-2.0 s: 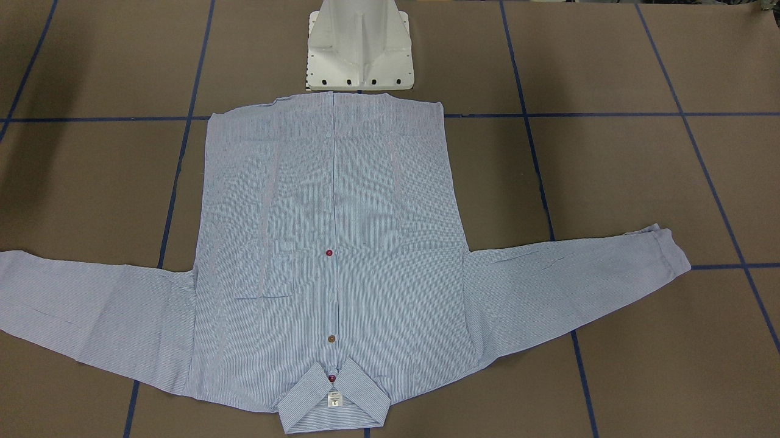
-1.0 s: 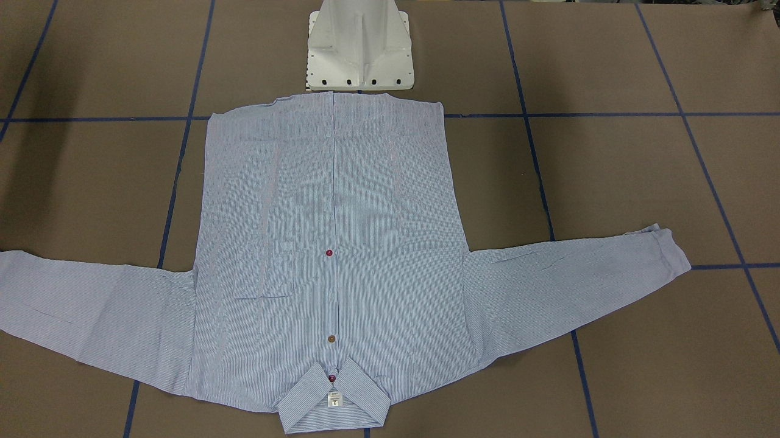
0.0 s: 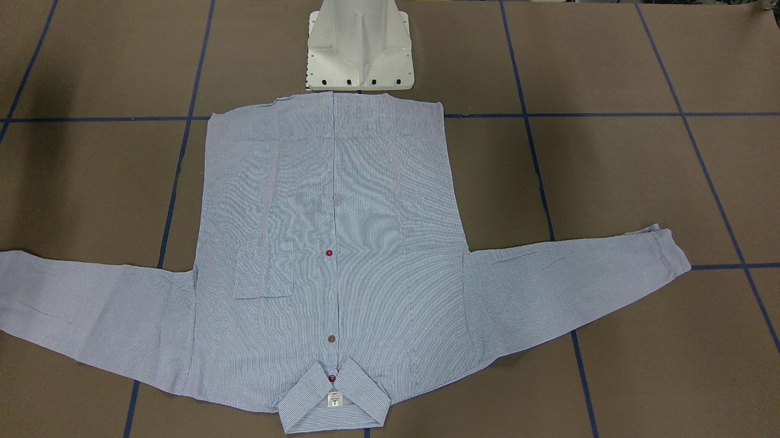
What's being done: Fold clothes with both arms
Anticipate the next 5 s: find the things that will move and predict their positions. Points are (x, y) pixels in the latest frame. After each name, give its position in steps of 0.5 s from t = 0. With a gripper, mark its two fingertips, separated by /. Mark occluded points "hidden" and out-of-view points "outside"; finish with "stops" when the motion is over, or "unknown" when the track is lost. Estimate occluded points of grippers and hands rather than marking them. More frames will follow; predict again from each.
robot's right gripper: outside outside outside (4, 244)/outside outside outside outside outside outside outside outside

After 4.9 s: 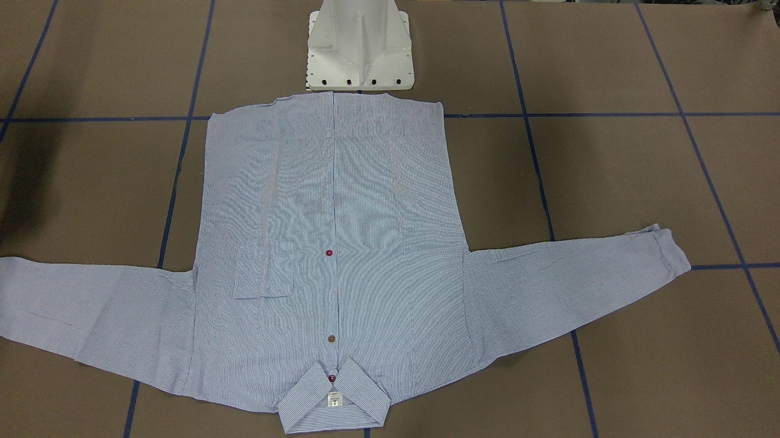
robot's right gripper: outside outside outside outside (15, 255)/outside (12, 253)/outside (5, 253)/outside (1, 258)/outside outside outside (8, 263)/(7, 263)

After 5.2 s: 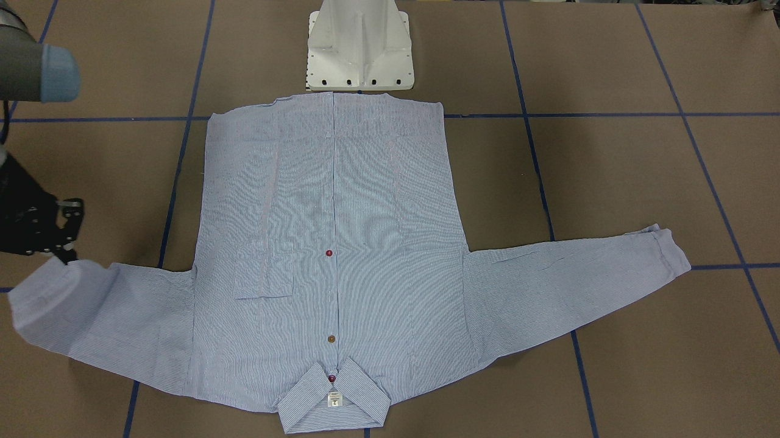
light blue striped shirt: (336, 268) (350, 266) (363, 264) (372, 262) stops
robot's right gripper: (70, 260)/(69, 260) (232, 255)/(232, 255) (307, 264)/(306, 264) (361, 245)/(360, 245) (433, 256)/(407, 257) (425, 261)/(374, 265) (394, 271)/(345, 276) (388, 271)/(347, 273) (389, 274)/(354, 275) (392, 276)/(360, 277) (387, 281)/(369, 281)

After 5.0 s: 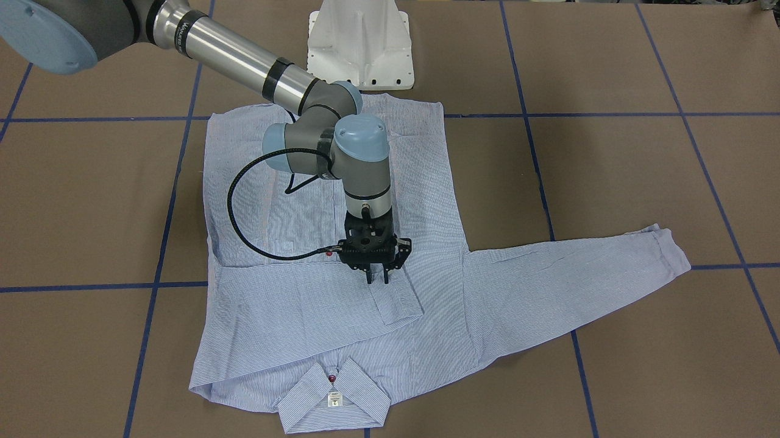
robot's left gripper: outside outside outside outside outside outside outside outside/(776, 132) outside/(744, 154) outside/(739, 210) (738, 236)/(700, 233)
robot's right gripper: (387, 281)/(370, 282) (384, 281)/(384, 281) (406, 274)/(406, 274) (421, 264)/(421, 264) (439, 256)/(435, 256) (460, 253)/(422, 254) (423, 263)/(372, 263) (279, 236)/(220, 243) (81, 193)/(14, 210) outside outside

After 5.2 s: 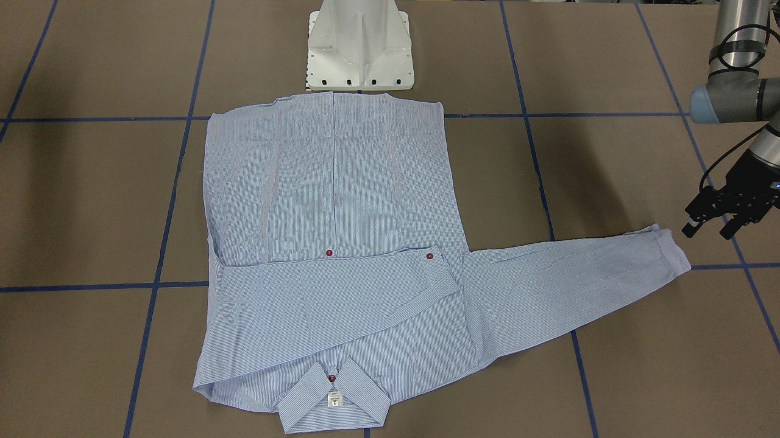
light blue striped shirt: (375, 262) (375, 262) (375, 262) (375, 262) (375, 262) (375, 262) (375, 262) (375, 262) (367, 261) (357, 260) (350, 259)
robot's left gripper: (723, 238)/(687, 236) (695, 238)/(663, 236) (675, 236)/(644, 234) (676, 236)/(644, 235) (675, 236)/(643, 235) (672, 237)/(644, 236) (660, 239)/(648, 239) (648, 238)/(647, 238) (631, 238)/(629, 238) (552, 235)/(550, 235) (456, 209)/(453, 209)

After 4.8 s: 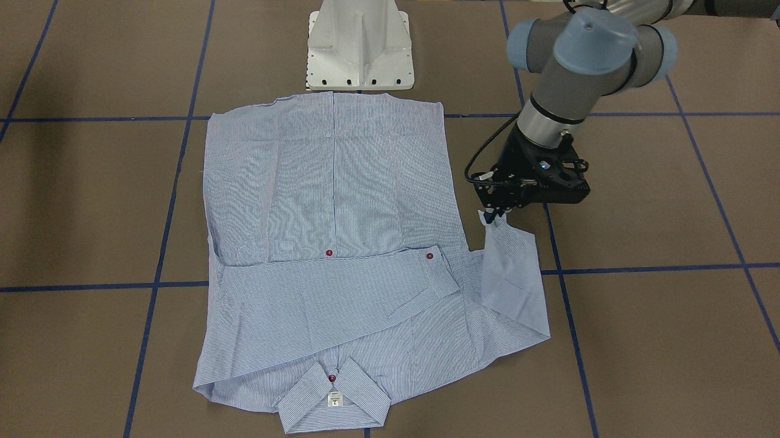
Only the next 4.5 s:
light blue striped shirt: (352, 259) (347, 258) (341, 257) (338, 256) stops
robot's left gripper: (496, 223)/(493, 223) (421, 203)/(418, 203) (368, 226)/(365, 227) (335, 227)/(331, 227) (301, 229)/(289, 231) (290, 218)/(242, 226) (308, 210)/(253, 216) (391, 166)/(341, 163) (447, 125)/(402, 118) (467, 107)/(427, 100)
robot's right gripper: outside outside outside outside outside outside outside outside (82, 129)/(34, 138) (161, 96)/(116, 101)

